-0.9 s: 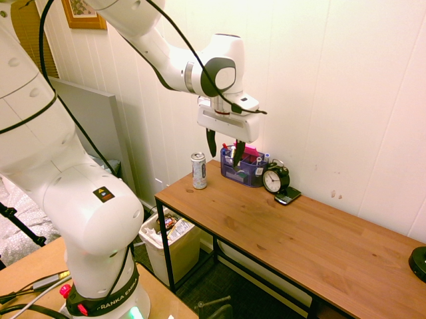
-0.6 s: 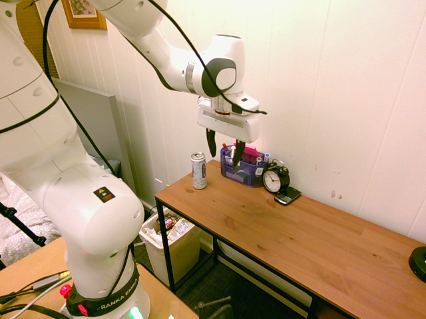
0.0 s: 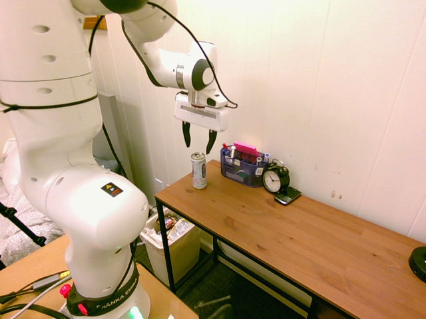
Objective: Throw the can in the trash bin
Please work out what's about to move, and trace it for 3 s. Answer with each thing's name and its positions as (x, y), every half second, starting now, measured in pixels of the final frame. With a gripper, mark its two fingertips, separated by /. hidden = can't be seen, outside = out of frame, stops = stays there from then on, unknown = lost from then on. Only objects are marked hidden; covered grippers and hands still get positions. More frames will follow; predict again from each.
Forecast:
silver drink can: (199, 171) (199, 171) (199, 171) (191, 158) (182, 145) (176, 173) (170, 208)
gripper: (208, 154)/(190, 147) (206, 163)/(189, 157) (207, 162)/(190, 156) (204, 166)/(192, 162) (192, 143)/(181, 140) (164, 143)/(154, 141) (169, 139)/(157, 136)

